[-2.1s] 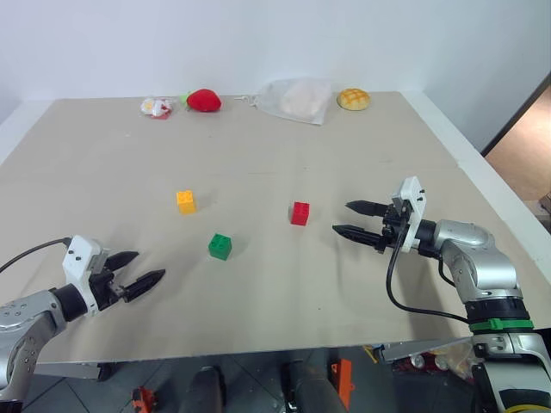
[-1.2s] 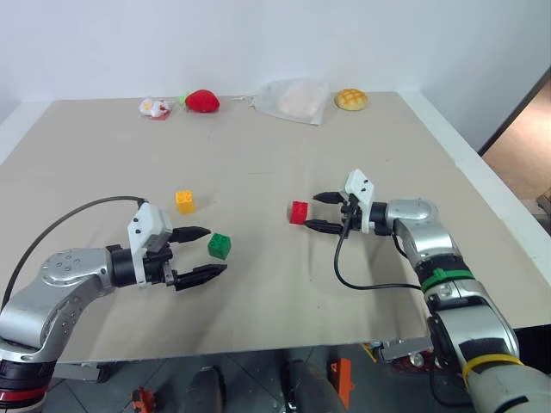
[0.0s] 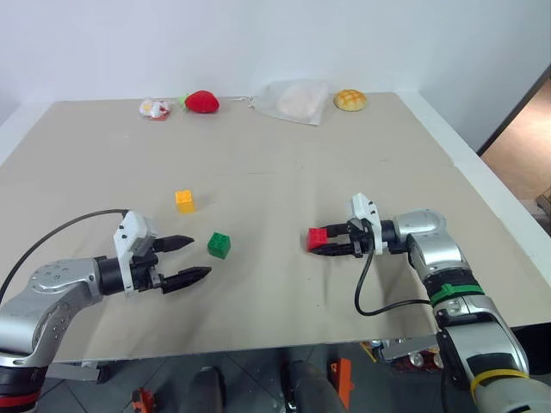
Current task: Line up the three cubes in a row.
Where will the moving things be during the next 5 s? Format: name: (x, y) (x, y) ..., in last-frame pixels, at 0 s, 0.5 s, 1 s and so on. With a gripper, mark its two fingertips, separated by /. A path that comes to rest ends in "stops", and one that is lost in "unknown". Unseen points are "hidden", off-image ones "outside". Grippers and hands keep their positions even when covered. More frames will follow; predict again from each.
red cube: (317, 239) (314, 250) stops
green cube: (219, 245) (217, 245) (216, 246) (216, 247) (220, 246) (222, 246) (238, 250) (268, 259) stops
left gripper: (195, 239)/(212, 268) (195, 238)/(212, 266) (199, 241)/(216, 267) (206, 241)/(225, 266) (216, 241)/(234, 263) (220, 242)/(235, 258) (237, 246)/(246, 259) (267, 254)/(275, 270) (273, 253)/(279, 269) (273, 250)/(279, 269) (262, 243)/(269, 271)
right gripper: (316, 231)/(308, 250) (306, 239)/(305, 264) (316, 217)/(318, 250) (331, 186)/(331, 221) (323, 187)/(321, 220) (319, 193)/(318, 227) (315, 201)/(315, 238) stops

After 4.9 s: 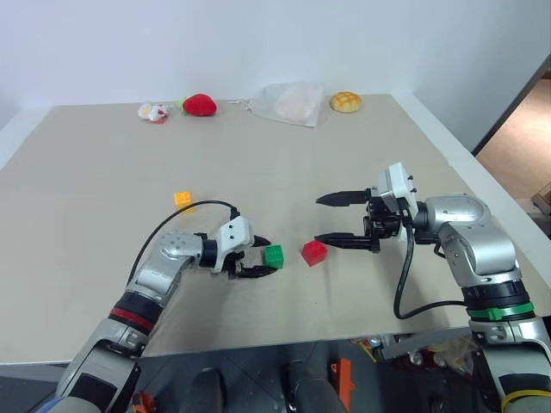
red cube: (315, 253) (301, 252) (302, 252) stops
green cube: (273, 257) (260, 259) (261, 259) stops
yellow cube: (183, 202) (168, 207) (169, 207) (171, 206) (171, 206) (172, 205) (176, 208) (188, 223) (200, 238) (213, 254) (217, 261)
left gripper: (271, 243)/(278, 269) (226, 244)/(232, 279) (187, 235)/(201, 262) (152, 217)/(175, 233) (155, 206)/(180, 220) (167, 201)/(188, 215) (173, 205)/(190, 217) (186, 220)/(201, 233) (199, 235)/(213, 250) (212, 250)/(225, 267) (217, 254)/(232, 278)
right gripper: (315, 201)/(313, 237) (317, 200)/(314, 236) (301, 196)/(299, 232) (282, 191)/(279, 228) (269, 187)/(266, 226) (269, 187)/(266, 225) (269, 188)/(266, 226) (276, 192)/(273, 230) (287, 195)/(283, 231) (297, 197)/(293, 233) (298, 198)/(294, 233)

